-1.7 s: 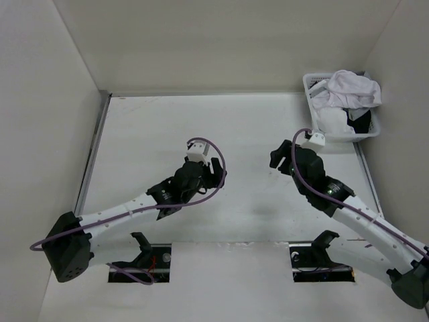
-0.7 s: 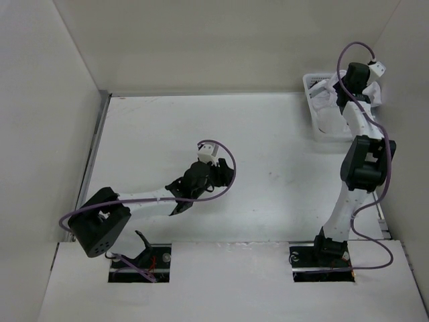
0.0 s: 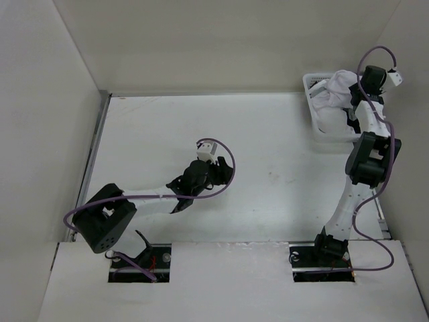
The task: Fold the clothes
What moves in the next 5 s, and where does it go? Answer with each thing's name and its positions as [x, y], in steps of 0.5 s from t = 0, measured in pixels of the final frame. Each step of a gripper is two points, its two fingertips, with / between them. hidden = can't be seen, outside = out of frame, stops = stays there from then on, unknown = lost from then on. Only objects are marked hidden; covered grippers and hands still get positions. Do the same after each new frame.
white tank top: [345, 91] [339, 83] [301, 108] [216, 182] stops
robot's left gripper: [223, 167]/[234, 169] [223, 167]/[234, 169] [194, 151]/[204, 149] [168, 161]/[178, 155] [188, 177]/[195, 175] [180, 189]/[189, 187] [181, 195]/[187, 193] [177, 195]/[179, 194] [179, 198]/[185, 194] [186, 200]/[187, 199] [183, 195]/[184, 194]
robot's right gripper: [358, 89]/[362, 94] [358, 90]/[358, 90] [318, 37]/[318, 37] [246, 178]/[254, 180] [243, 180]/[250, 181] [232, 190]/[242, 189] [205, 200]/[215, 196] [200, 204]/[205, 202] [214, 195]/[214, 195] [207, 203]/[217, 200] [196, 201]/[207, 197]

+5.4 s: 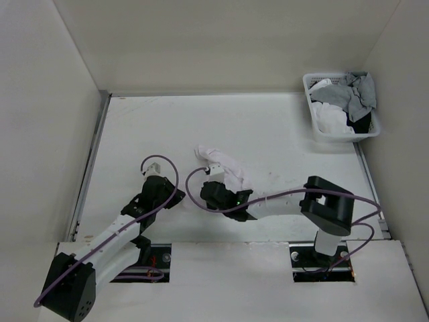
white tank top: [217, 182] [211, 171] [209, 163] [204, 158] [205, 143] [210, 160] [216, 168] stops
robot's left gripper: [182, 193]/[184, 192] [175, 136]/[177, 135] [150, 114]/[151, 113] [163, 98]/[165, 97] [101, 85]/[102, 85] [152, 90]/[154, 89] [165, 69]/[174, 65] [185, 166]/[187, 165] [189, 218]/[193, 217] [190, 218]/[195, 217] [194, 220]/[199, 220]
robot's right gripper: [207, 197]/[207, 197] [242, 154]/[242, 154] [267, 135]/[267, 135] [247, 108]/[247, 108] [268, 126]/[268, 126] [264, 86]/[264, 86] [248, 72]/[257, 74] [245, 164]/[246, 164] [251, 181]/[254, 181] [250, 183]/[253, 183] [247, 183]/[251, 183]

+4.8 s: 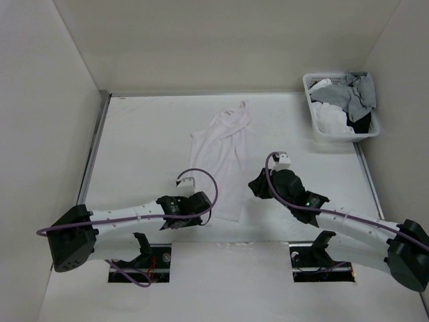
white tank top: [219, 167] [219, 167] [219, 167] [219, 167] [219, 167] [219, 167] [224, 171] [227, 174] [227, 174] [229, 167] [231, 158]
robot's left gripper: [192, 218]/[197, 218] [195, 222]/[200, 221] [192, 223]/[197, 222] [194, 223]/[196, 223] [193, 221]/[195, 221] [192, 212]/[195, 212] [178, 195]/[180, 194] [177, 210]/[180, 209] [189, 226]/[197, 225] [191, 228]/[197, 227] [194, 190]/[196, 189]
robot's right gripper: [249, 183]/[252, 183] [248, 184]/[251, 184] [248, 185]/[251, 185] [247, 186]/[251, 186] [244, 209]/[251, 208] [236, 216]/[236, 216] [269, 192]/[269, 192] [270, 212]/[270, 212] [272, 210]/[272, 210] [272, 209]/[272, 209] [273, 195]/[273, 195]

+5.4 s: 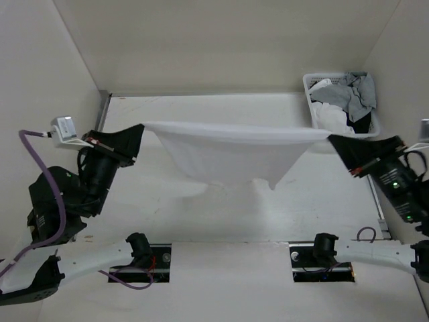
white tank top: [233, 150] [217, 163] [224, 91] [226, 97] [216, 151] [213, 161] [215, 143] [217, 140] stops
robot's left gripper: [141, 125]/[143, 124] [151, 86]/[153, 85] [153, 50]/[154, 49] [151, 47]/[152, 46] [157, 164]/[158, 164] [157, 176]/[159, 175] [171, 110]/[172, 109] [169, 115]/[173, 112] [165, 163]/[170, 158] [169, 161]/[172, 157] [171, 160]/[172, 159]
robot's right gripper: [329, 132]/[329, 132] [291, 81]/[291, 81] [275, 41]/[275, 41] [288, 63]/[288, 63] [259, 190]/[259, 190] [253, 204]/[253, 204] [262, 123]/[262, 123] [257, 109]/[266, 114] [253, 164]/[258, 166] [253, 166]/[259, 168] [252, 166]/[260, 169]

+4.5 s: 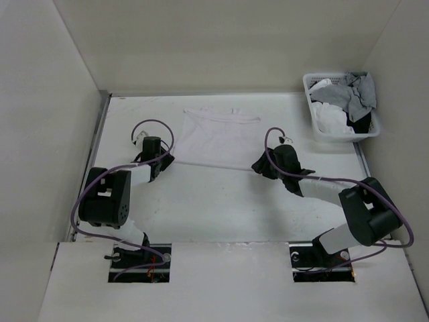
white tank top: [217, 140] [217, 140] [216, 140] [215, 141] [211, 161] [210, 191] [213, 196] [213, 183] [213, 170] [209, 172] [209, 172]
robot's left gripper: [169, 160]/[172, 157] [171, 160]/[172, 159] [170, 164]/[171, 163] [170, 163]/[171, 162] [158, 144]/[159, 143] [127, 149]/[129, 148] [157, 157]/[158, 156] [161, 128]/[162, 127] [159, 151]/[160, 150] [161, 189]/[163, 186] [169, 184]/[174, 180]
robot's right gripper: [253, 166]/[259, 168] [252, 166]/[260, 170] [254, 169]/[259, 171] [254, 167]/[254, 167] [263, 162]/[263, 162] [281, 176]/[281, 176] [266, 159]/[266, 159] [257, 127]/[257, 127] [263, 149]/[263, 149] [263, 184]/[263, 184] [251, 167]/[260, 170]

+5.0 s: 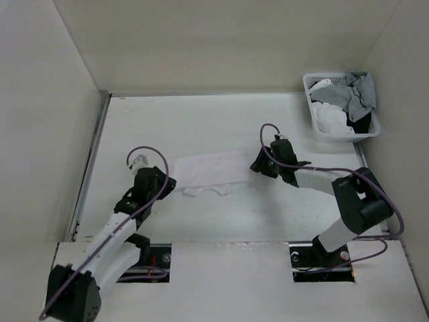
white tank top: [209, 172] [209, 172] [208, 171] [216, 173] [230, 175] [222, 173] [217, 173] stops
robot's left gripper: [169, 184]/[174, 180] [166, 174]/[171, 170] [160, 168]/[165, 163] [172, 165]/[177, 161] [182, 169]/[188, 166] [178, 171]/[184, 168] [171, 170]/[176, 167] [193, 172]/[201, 169] [172, 176]/[184, 171] [166, 182]/[178, 176] [167, 183]/[179, 177]
robot's right gripper: [251, 167]/[260, 170] [246, 166]/[251, 168] [245, 165]/[249, 168] [246, 169]/[246, 169] [266, 169]/[266, 169] [236, 159]/[236, 159] [198, 158]/[205, 159] [232, 162]/[232, 162] [263, 154]/[275, 158] stops

